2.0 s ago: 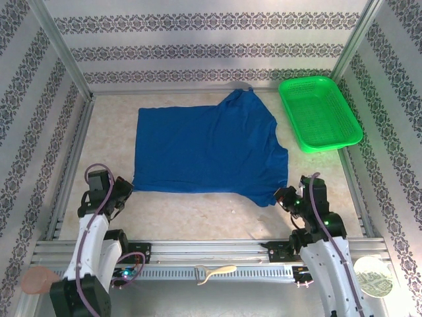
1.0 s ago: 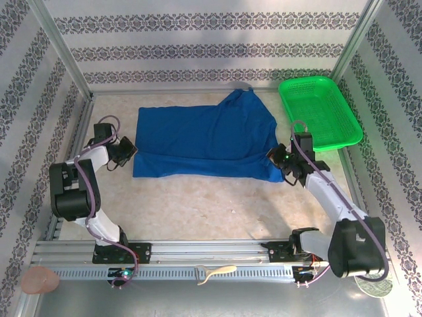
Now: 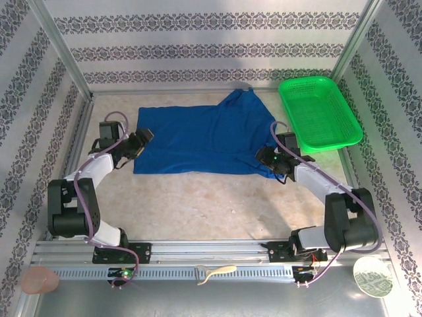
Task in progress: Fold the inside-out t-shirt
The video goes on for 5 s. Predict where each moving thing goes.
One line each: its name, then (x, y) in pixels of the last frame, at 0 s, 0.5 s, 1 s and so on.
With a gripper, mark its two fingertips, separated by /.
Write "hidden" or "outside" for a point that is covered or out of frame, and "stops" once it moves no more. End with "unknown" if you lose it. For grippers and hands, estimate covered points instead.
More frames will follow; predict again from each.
blue t-shirt: (213, 137) (213, 137) (213, 137) (213, 137) (213, 137) (212, 143) (211, 151) stops
robot's left gripper: (143, 146)/(151, 136) (147, 154)/(155, 144) (147, 153)/(155, 143) (148, 155)/(156, 145) (139, 159)/(151, 149) (137, 168)/(148, 157) (122, 184)/(132, 169) (135, 169)/(148, 157) (142, 176)/(155, 165) stops
robot's right gripper: (259, 156)/(267, 161) (258, 159)/(260, 161) (254, 137)/(254, 137) (250, 121)/(258, 128) (277, 160)/(287, 169) (280, 174)/(280, 174) (280, 187)/(285, 195) (256, 160)/(264, 163) (243, 158)/(251, 159) (245, 159)/(246, 159) (236, 149)/(236, 149)

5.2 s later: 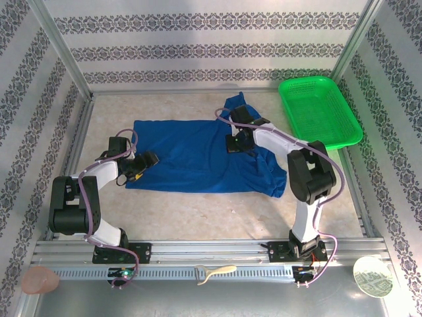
blue t-shirt: (210, 153) (210, 153) (210, 152) (210, 152) (210, 151) (210, 151) (210, 151) (210, 151) (206, 158) (204, 162) (204, 162)
robot's left gripper: (142, 173)/(156, 162) (143, 167)/(156, 155) (144, 169)/(156, 157) (144, 172)/(156, 161) (142, 171)/(155, 159) (130, 178)/(143, 165) (131, 187)/(143, 175) (134, 180)/(134, 180) (123, 183)/(123, 183) (119, 193)/(126, 179) (112, 145)/(122, 133)
robot's right gripper: (231, 149)/(232, 149) (249, 144)/(259, 145) (259, 154)/(260, 154) (267, 150)/(268, 150) (267, 148)/(277, 152) (272, 185)/(284, 190) (270, 187)/(280, 193) (275, 188)/(275, 189) (281, 190)/(281, 190) (278, 188)/(286, 195) (255, 117)/(265, 122)

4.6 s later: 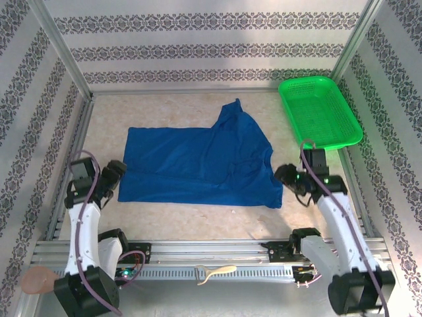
robot's left gripper: (115, 182)/(123, 168) (114, 140)/(125, 128) (118, 140)/(131, 130) (119, 138)/(131, 127) (120, 137)/(133, 127) (119, 133)/(131, 123) (128, 123)/(141, 118) (126, 127)/(139, 125) (133, 128)/(133, 128) (132, 126)/(132, 126) (120, 145)/(120, 145)
robot's right gripper: (278, 175)/(286, 181) (249, 106)/(258, 110) (239, 95)/(248, 97) (237, 101)/(246, 103) (240, 102)/(241, 103) (242, 97)/(243, 97) (236, 91)/(236, 91) (236, 92)/(236, 92) (237, 91)/(237, 92) (244, 90)/(244, 90) (257, 124)/(257, 124)

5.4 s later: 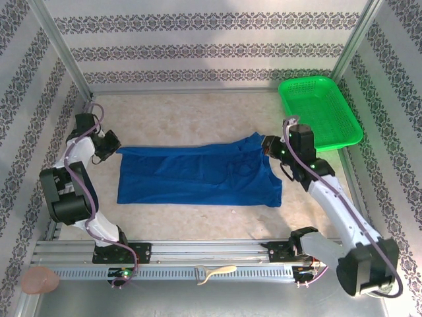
blue t-shirt: (201, 174) (201, 175) (201, 176) (201, 177) (201, 177) (201, 177) (201, 177) (209, 177) stops
robot's left gripper: (118, 146)/(118, 146) (111, 159)/(121, 148) (132, 156)/(144, 145) (133, 161)/(145, 150) (133, 160)/(145, 150) (132, 146)/(144, 136) (139, 160)/(152, 150) (138, 155)/(152, 147) (142, 148)/(155, 138) (143, 158)/(156, 149) (149, 143)/(162, 134)
robot's right gripper: (264, 141)/(264, 141) (270, 174)/(278, 178) (239, 176)/(249, 179) (238, 177)/(246, 180) (240, 171)/(240, 171) (249, 173)/(257, 178) (236, 165)/(242, 169) (253, 174)/(258, 179) (239, 152)/(244, 156) (231, 181)/(237, 185) (267, 149)/(280, 162)

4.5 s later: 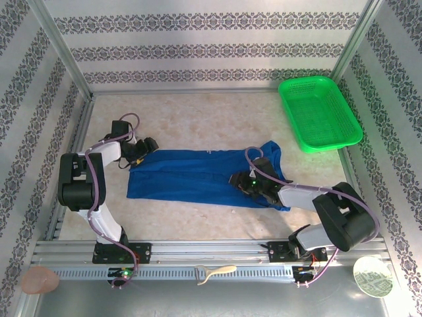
blue t-shirt: (209, 176) (209, 176) (209, 176) (209, 176) (209, 176) (216, 173) (220, 174) (210, 174) (200, 175) (189, 175) (184, 174)
robot's left gripper: (143, 159)/(156, 149) (148, 143)/(161, 134) (212, 162)/(227, 159) (219, 167)/(234, 163) (210, 158)/(224, 154) (154, 165)/(169, 157) (157, 165)/(172, 158) (151, 166)/(166, 159) (153, 163)/(167, 155) (153, 161)/(168, 154) (149, 152)/(163, 143)
robot's right gripper: (231, 181)/(237, 185) (266, 149)/(280, 162) (277, 165)/(290, 179) (262, 168)/(275, 178) (265, 174)/(267, 176) (275, 168)/(276, 168) (278, 158)/(279, 158) (249, 157)/(249, 157) (206, 160)/(206, 160) (183, 162)/(183, 162) (151, 161)/(164, 161)

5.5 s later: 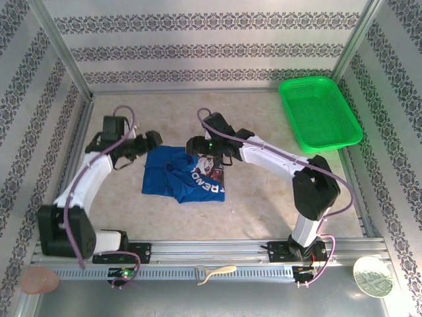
blue t-shirt: (184, 174) (185, 174) (185, 173) (186, 172) (186, 171) (186, 172) (191, 174) (204, 177) (209, 178) stops
robot's left gripper: (145, 149)/(161, 141) (174, 193)/(193, 196) (183, 185)/(190, 187) (169, 174)/(169, 174) (141, 189)/(151, 185) (156, 173)/(172, 167) (156, 184)/(171, 177) (187, 142)/(201, 139) (173, 134)/(190, 130) (169, 156)/(185, 149) (176, 155)/(185, 150)
robot's right gripper: (189, 150)/(203, 152) (189, 158)/(198, 161) (194, 158)/(194, 158) (184, 142)/(184, 142) (161, 133)/(168, 138) (199, 126)/(206, 130) (209, 156)/(216, 161) (219, 182)/(226, 189) (246, 139)/(256, 145) (232, 152)/(242, 156) (233, 153)/(235, 154)

